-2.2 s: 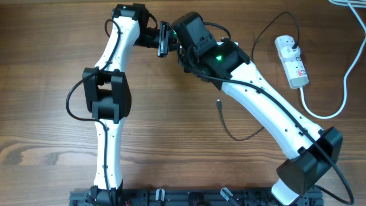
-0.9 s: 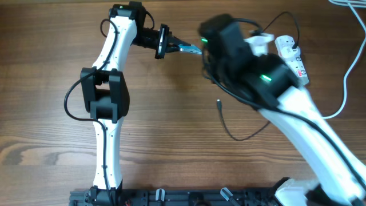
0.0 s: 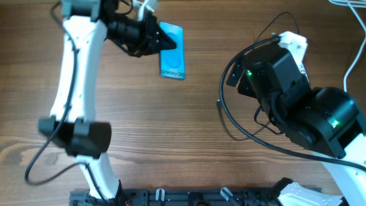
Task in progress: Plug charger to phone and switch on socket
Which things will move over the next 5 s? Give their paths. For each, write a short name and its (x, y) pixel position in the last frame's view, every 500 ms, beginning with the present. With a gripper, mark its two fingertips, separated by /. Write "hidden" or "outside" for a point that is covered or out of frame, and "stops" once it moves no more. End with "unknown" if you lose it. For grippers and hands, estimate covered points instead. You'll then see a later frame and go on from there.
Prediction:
blue-screen smartphone: (172, 50) (168, 65) (157, 71) (146, 69) (113, 64) (101, 82) (131, 80) (152, 84) (149, 83) (142, 80) (139, 78)
robot's left gripper: (173, 47)/(174, 47) (166, 60)/(166, 60) (154, 62)/(155, 62) (142, 57)/(143, 56) (99, 53)/(100, 53) (103, 71)/(104, 70) (131, 76)/(131, 76) (155, 81)/(156, 81) (155, 77)/(156, 77) (138, 74)/(139, 74) (141, 73)/(141, 73)
robot's right gripper: (238, 62)/(276, 73) (229, 71)/(268, 73) (234, 78)/(274, 80) (226, 82)/(264, 80) (215, 86)/(250, 78) (226, 78)/(259, 74) (221, 77)/(254, 74) (214, 86)/(244, 83) (209, 101)/(237, 98) (209, 110)/(232, 108) (209, 110)/(230, 109)

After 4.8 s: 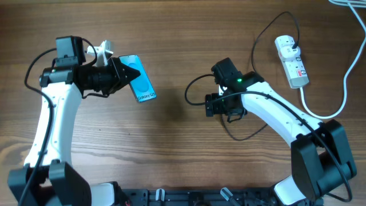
blue-screen smartphone: (138, 78) (141, 77) (148, 76) (151, 75) (152, 75) stops
robot's left gripper: (138, 75)/(138, 74) (141, 73)/(142, 72) (151, 73)/(151, 73) (150, 71)/(150, 71) (153, 72)/(154, 72) stops
robot's right gripper: (209, 111)/(231, 110) (208, 108)/(229, 108) (210, 109)/(228, 110) (210, 109)/(228, 109) (215, 108)/(227, 108) (216, 108)/(227, 108) (218, 110)/(226, 110) stops

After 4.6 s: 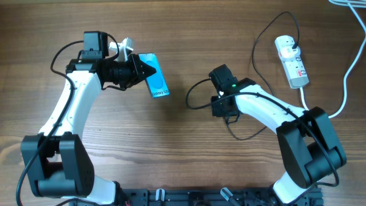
blue-screen smartphone: (154, 76) (154, 76) (154, 76) (154, 76) (157, 69) (162, 59) (171, 57) (186, 61) (190, 63) stops
black charger cable: (260, 78) (260, 78) (260, 78) (260, 78) (254, 78) (247, 77) stops
robot's left gripper: (154, 72)/(154, 72) (154, 72)/(154, 72) (154, 72)/(154, 72) (154, 72)/(154, 72) (157, 66)/(157, 66) (163, 54)/(163, 54) (171, 53)/(171, 53) (192, 59)/(192, 59) (190, 57)/(190, 57) (190, 59)/(190, 59) (190, 60)/(190, 60)
robot's right gripper: (220, 111)/(225, 110) (220, 110)/(224, 109) (220, 110)/(224, 109) (222, 110)/(223, 110) (210, 112)/(210, 112) (199, 102)/(199, 102) (199, 103)/(200, 103) (198, 105)/(199, 105) (198, 106)/(198, 106) (197, 104)/(197, 104) (195, 103)/(196, 103)

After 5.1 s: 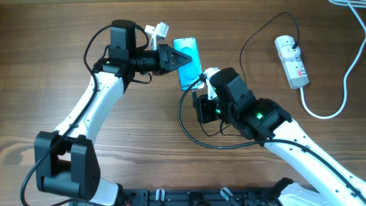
blue-screen smartphone: (189, 64) (189, 64) (189, 65) (189, 65) (186, 66) (185, 65) (185, 64) (185, 65) (183, 69) (176, 69) (174, 74)
robot's left gripper: (190, 60)/(190, 60) (190, 61)/(190, 60) (190, 61)/(191, 61) (190, 62)/(190, 62) (188, 63)/(188, 63) (187, 63)/(187, 62) (186, 62)/(187, 61) (187, 63)/(187, 62) (189, 64)/(189, 64) (177, 63)/(177, 62) (175, 71)/(176, 71)
robot's right gripper: (195, 103)/(196, 103) (194, 103)/(195, 103) (194, 103)/(194, 103) (193, 103)/(194, 103) (191, 103)/(192, 103) (190, 102)/(190, 102) (189, 101)/(190, 101) (188, 100)/(191, 99) (187, 101)/(197, 98) (180, 108)/(203, 102) (179, 109)/(204, 102)

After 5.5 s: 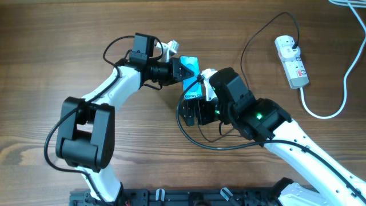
blue-screen smartphone: (191, 78) (190, 84) (193, 88) (193, 90) (193, 90) (192, 91) (191, 92) (197, 92) (199, 92) (201, 91) (202, 91)
black charger cable: (245, 80) (246, 81) (248, 83) (248, 84) (248, 84) (248, 84) (248, 84) (250, 84) stops
robot's left gripper: (192, 75)/(193, 75) (191, 82)/(192, 82) (194, 87)/(194, 87) (194, 89)/(194, 89) (193, 90)/(194, 90) (192, 90)/(193, 90) (190, 91)/(193, 90) (189, 91)/(194, 89) (189, 91)/(194, 89) (178, 86)/(185, 82) (149, 67)/(171, 61)
robot's right gripper: (179, 109)/(204, 102) (179, 109)/(205, 102) (179, 109)/(204, 102) (179, 109)/(205, 102) (179, 109)/(204, 102) (179, 109)/(205, 102) (179, 109)/(205, 102) (180, 110)/(206, 103) (180, 110)/(206, 103) (194, 102)/(221, 98) (262, 62)/(292, 72)

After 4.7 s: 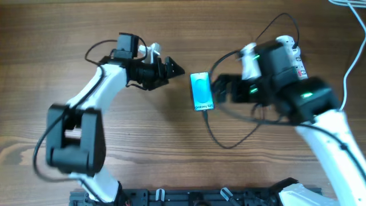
robot's left gripper: (168, 80)/(183, 71) (129, 67)/(156, 61) (119, 82)/(147, 75) stops
robot's right gripper: (218, 83)/(247, 84) (276, 56)/(305, 69) (326, 44)/(350, 67) (323, 51)/(344, 71) (307, 57)/(326, 77) (301, 63)/(319, 81) (302, 60)/(319, 80) stops

